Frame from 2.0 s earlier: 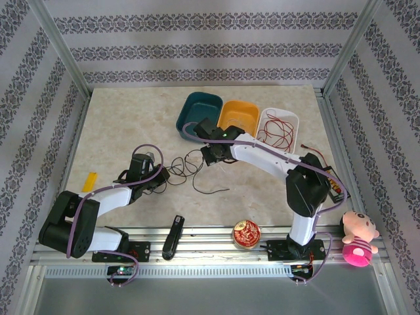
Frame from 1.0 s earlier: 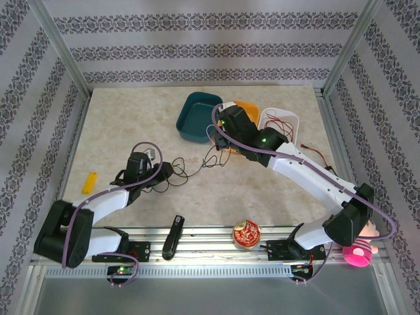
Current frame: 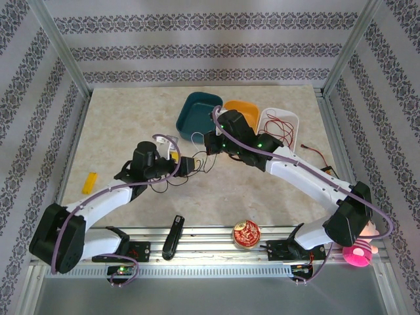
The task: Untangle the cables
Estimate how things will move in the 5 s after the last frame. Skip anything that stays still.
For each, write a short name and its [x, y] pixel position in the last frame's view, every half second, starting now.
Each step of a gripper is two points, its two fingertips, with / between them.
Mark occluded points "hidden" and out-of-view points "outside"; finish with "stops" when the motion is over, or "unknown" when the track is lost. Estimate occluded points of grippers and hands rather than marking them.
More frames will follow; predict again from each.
thin white cable: [203, 145] [204, 144] [226, 136] [234, 136] [234, 133] stops
thin black cable: [201, 163] [199, 159] [184, 150] [164, 164] [163, 164] [162, 164] [162, 163] [162, 163] [161, 156] [165, 137] [175, 119]
robot's left gripper: [182, 156]/[195, 160] [192, 158]/[192, 158] [170, 163]/[170, 163] [152, 165]/[152, 165] [147, 164]/[147, 164] [150, 165]/[150, 165] [150, 165]/[150, 165] [151, 165]/[151, 165] [153, 156]/[153, 156] [157, 140]/[157, 140] [165, 119]/[165, 119]
robot's right gripper: [206, 138]/[206, 138] [208, 138]/[208, 138] [234, 134]/[234, 134] [242, 134]/[242, 134] [247, 133]/[247, 133] [241, 121]/[241, 121] [236, 126]/[240, 126] [237, 125]/[244, 126] [239, 132]/[261, 134] [245, 135]/[268, 137] [250, 134]/[272, 138]

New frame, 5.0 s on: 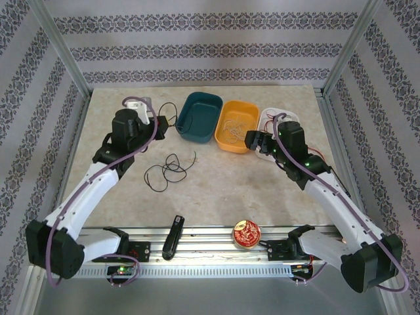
thin black cable: [175, 119] [187, 110] [198, 111] [199, 122] stops
thin black cable: [163, 175] [163, 175] [163, 175] [163, 175] [163, 175] [163, 175] [163, 175] [163, 175] [164, 174] [165, 173] [162, 152]
thin black cable: [176, 167] [176, 167] [176, 167] [176, 167] [176, 167] [176, 167] [176, 167] [176, 167] [177, 167] [178, 167] [169, 154]
robot's left gripper: [166, 118]/[166, 118] [178, 106]/[179, 106] [189, 105]/[189, 105] [187, 111]/[194, 111] [180, 110]/[196, 109] [154, 128]/[177, 128] [149, 175]/[165, 174] [158, 183]/[168, 181] [161, 178]/[169, 177] [166, 174]/[166, 174] [160, 153]/[160, 153]
robot's right gripper: [250, 134]/[272, 138] [255, 136]/[277, 142] [260, 139]/[283, 145] [259, 139]/[282, 146] [261, 139]/[283, 146] [261, 138]/[283, 146] [259, 141]/[281, 149] stops

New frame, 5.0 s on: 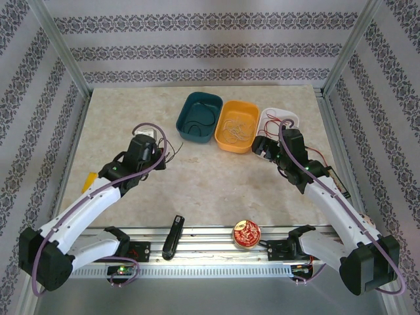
thin black cable: [162, 152] [168, 133] [172, 123] [176, 114] [170, 108] [177, 108] [173, 110] [173, 109] [172, 107] [166, 94] [164, 85]
thin black cable: [169, 154] [180, 148] [183, 142] [184, 136] [165, 131] [185, 132] [173, 137] [179, 140] [185, 143] [186, 148] [187, 162]
robot's left gripper: [160, 153]/[160, 153] [162, 136]/[162, 136] [170, 130]/[170, 130] [169, 112]/[169, 112] [168, 103]/[168, 103] [170, 104]/[170, 104] [170, 106]/[170, 106] [168, 105]/[168, 105] [165, 98]/[165, 98] [158, 90]/[158, 90] [153, 79]/[153, 79]
robot's right gripper: [258, 142]/[279, 150] [259, 141]/[280, 150] [227, 152]/[246, 153] [191, 166]/[208, 158] [174, 151]/[193, 141] [169, 146]/[188, 136] [172, 137]/[190, 128] [179, 138]/[185, 135] [195, 150]/[195, 150] [199, 157]/[199, 157] [206, 165]/[206, 165]

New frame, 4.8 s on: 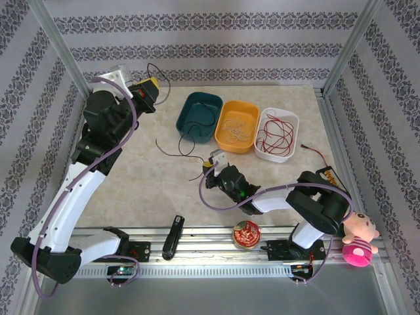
thin black cable: [159, 82] [170, 89] [195, 102] [197, 111] [199, 117] stops
thin black cable: [184, 152] [190, 179] stops
robot's left gripper: [153, 80]/[153, 80] [160, 81]/[160, 81] [186, 93]/[186, 93] [197, 101]/[197, 101] [199, 108]/[199, 108] [196, 111]/[204, 110] [187, 107]/[199, 105] [143, 130]/[166, 125] [113, 170]/[137, 160] [115, 176]/[137, 166] [115, 177]/[138, 166]
robot's right gripper: [205, 164]/[205, 164] [209, 166]/[209, 166] [219, 164]/[219, 164] [228, 159]/[232, 158] [233, 159]/[239, 157] [233, 160]/[241, 158] [225, 159]/[235, 155] [202, 161]/[214, 155] [195, 167]/[203, 165] [192, 167]/[200, 165] [190, 168]/[197, 166]

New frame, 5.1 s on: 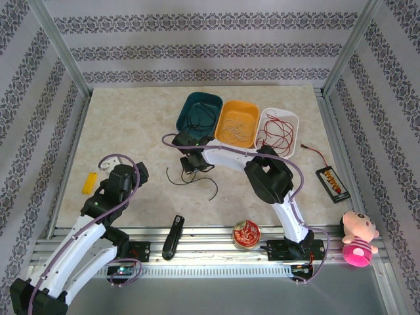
thin black cable: [190, 179] [185, 165] [180, 152] [182, 111] [187, 100] [195, 109] [199, 115] [199, 117] stops
robot's right gripper: [190, 168]/[197, 166] [195, 169]/[195, 169] [189, 141]/[189, 141] [194, 101]/[194, 101] [198, 89]/[198, 89] [209, 97]/[209, 97] [211, 110]/[211, 110] [206, 115]/[209, 115] [202, 111]/[209, 110] [199, 103]/[204, 102] [196, 113]/[199, 112]

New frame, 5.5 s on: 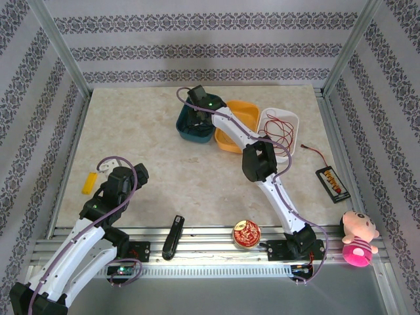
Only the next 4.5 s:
robot's left gripper: [117, 179]/[139, 168] [117, 179]/[139, 168] [116, 178]/[138, 168] [111, 172]/[136, 163] [110, 166]/[135, 160] [112, 161]/[138, 159] [115, 157]/[140, 156] [120, 152]/[143, 152] [128, 143]/[150, 146] [126, 146]/[147, 147]
robot's right gripper: [199, 117]/[201, 117] [202, 114]/[205, 114] [205, 92]/[213, 91] [243, 114]/[260, 114] [286, 148]/[313, 155] [290, 165]/[315, 172] [296, 164]/[321, 173] [296, 164]/[320, 173] [294, 162]/[318, 171] [291, 154]/[314, 161]

